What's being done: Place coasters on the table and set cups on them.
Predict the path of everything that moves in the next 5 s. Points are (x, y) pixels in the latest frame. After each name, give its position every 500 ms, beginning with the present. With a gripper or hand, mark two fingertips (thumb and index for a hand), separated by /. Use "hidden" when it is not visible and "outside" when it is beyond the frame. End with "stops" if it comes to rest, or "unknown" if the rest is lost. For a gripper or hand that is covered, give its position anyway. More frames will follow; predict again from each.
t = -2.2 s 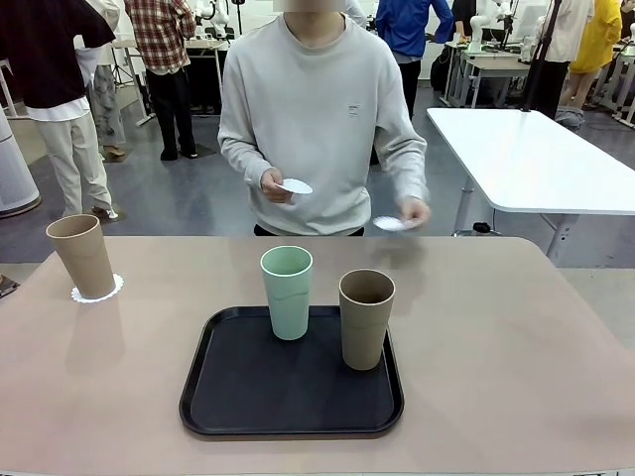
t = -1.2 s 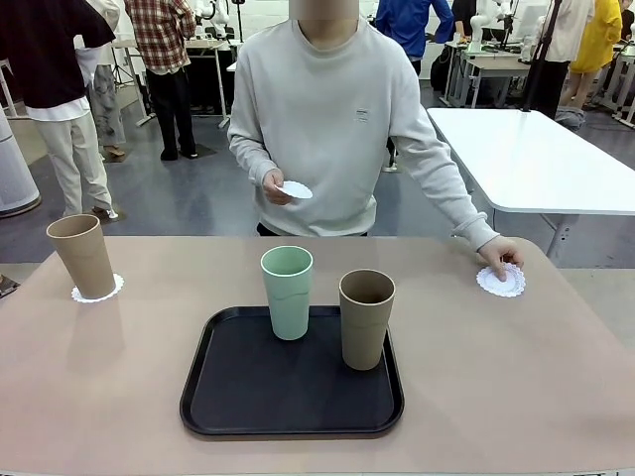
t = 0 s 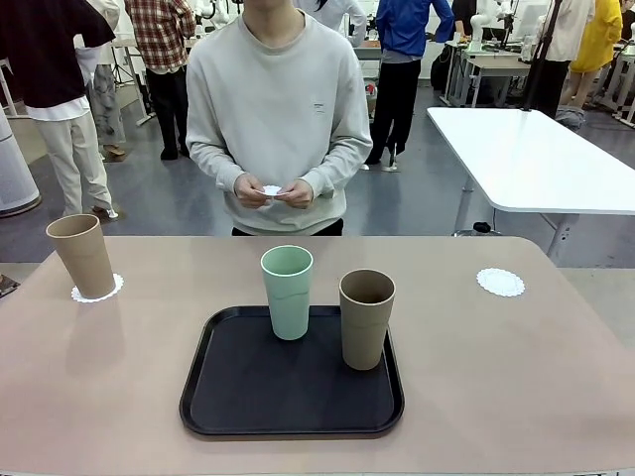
white paper coaster: (272, 190) (265, 192) (275, 192) (290, 192) (295, 191) stops
hand on the left: (264, 190)/(271, 197) (258, 192)/(265, 199) (268, 192)/(273, 199) (284, 191)/(287, 198) (289, 192)/(293, 198) stops
hand on the right: (279, 192)/(275, 198) (273, 194)/(269, 200) (282, 194)/(278, 200) (297, 194)/(293, 200) (302, 193)/(299, 199) stops
robot's right gripper: outside outside outside (606, 266)/(588, 237) (474, 257)/(456, 278) (456, 267)/(446, 296) (451, 266)/(443, 297) (421, 269)/(435, 306) (417, 312)/(429, 348) (403, 308)/(412, 343) (389, 308)/(398, 343)

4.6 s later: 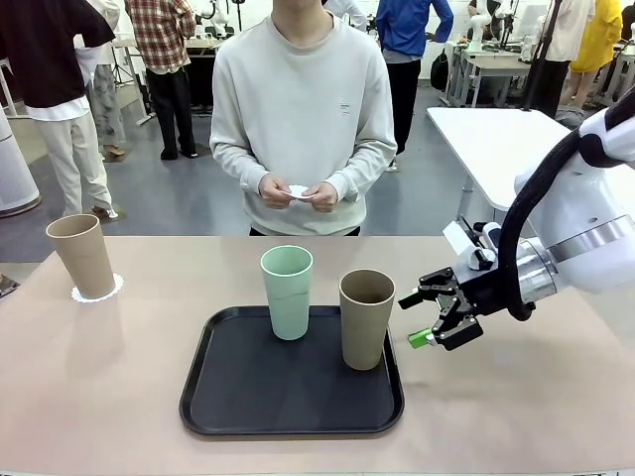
brown plastic cup: (366, 318) (366, 318) (366, 318) (366, 318) (365, 318) (365, 318) (363, 319) (366, 308) (376, 277) (395, 192) (395, 196)
robot's right gripper: (401, 307)/(410, 342) (387, 308)/(397, 344) (390, 307)/(399, 342) (388, 306)/(396, 341) (378, 309)/(387, 346) (368, 310)/(376, 346) (356, 317)/(361, 344) (351, 325)/(357, 348) (367, 275)/(372, 304) (385, 203)/(389, 227) (386, 206)/(391, 231)

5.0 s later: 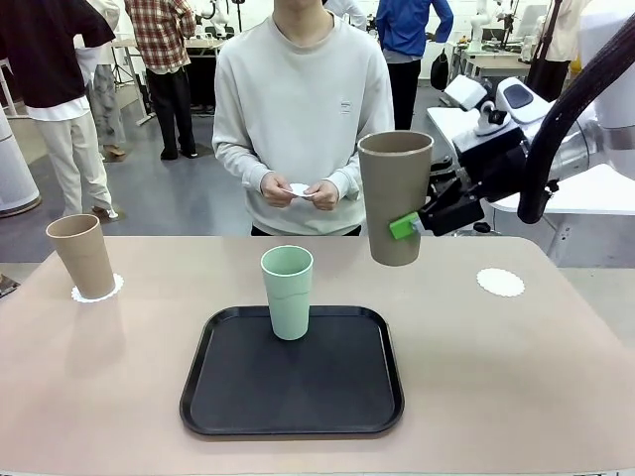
brown plastic cup: (395, 196) (495, 195) (566, 164) (588, 153) (581, 157) (544, 202) (534, 227) (523, 240) (517, 246) stops
robot's right gripper: (386, 206)/(391, 231) (502, 197)/(501, 219) (600, 158)/(593, 175) (571, 162)/(566, 177) (572, 163)/(567, 177) (529, 207)/(526, 222) (525, 232)/(523, 249) (513, 244)/(511, 261) (505, 248)/(503, 265) (505, 252)/(503, 268) (508, 251)/(505, 270)

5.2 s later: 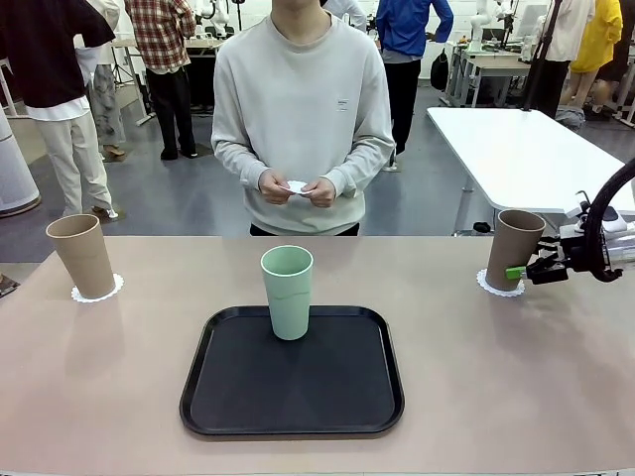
robot's right gripper: (509, 253)/(507, 273) (514, 262)/(513, 282) (537, 268)/(533, 286) (599, 239)/(580, 259) outside/(602, 195) outside/(599, 189) outside/(600, 186) outside/(602, 188) outside outside outside

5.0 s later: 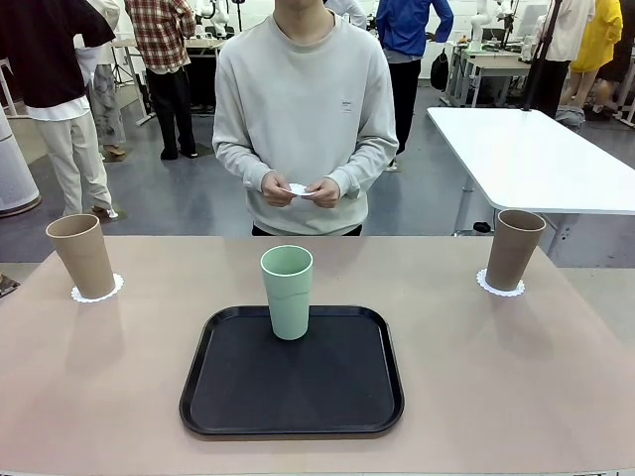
white paper coaster: (298, 189) (305, 205) (303, 257) (300, 271) stops
hand on the left: (291, 189)/(295, 196) (290, 191)/(293, 199) (289, 184)/(293, 194) (287, 194)/(288, 203) (286, 212)/(283, 221) (274, 223)/(269, 229) (268, 232)/(262, 236) (283, 230)/(282, 235) (299, 228)/(302, 234) (304, 230)/(309, 236) (304, 230)/(309, 236)
hand on the right: (307, 189)/(302, 196) (316, 207)/(315, 213) (312, 255)/(317, 263) (304, 248)/(307, 258) (292, 218)/(290, 228) (315, 235)/(317, 246) (331, 246)/(336, 259) (314, 236)/(320, 248) (297, 225)/(304, 236) (293, 225)/(297, 235) (293, 225)/(297, 235)
robot's right gripper: outside outside outside outside outside outside outside outside outside outside (482, 188)/(463, 191)

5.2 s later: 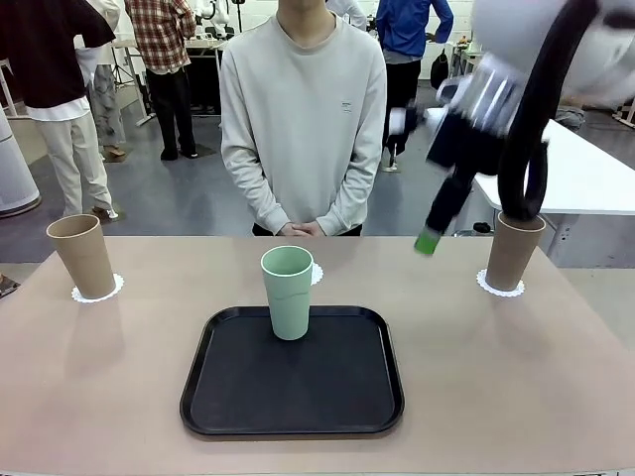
robot's right gripper: (435, 237)/(423, 255) (455, 268)/(450, 288) (456, 268)/(451, 288) (440, 242)/(431, 268) (440, 242)/(431, 268) (437, 241)/(427, 267) (438, 243)/(429, 269) (440, 242)/(431, 268) (413, 243)/(410, 275) (354, 262)/(355, 293) (342, 275)/(340, 303)

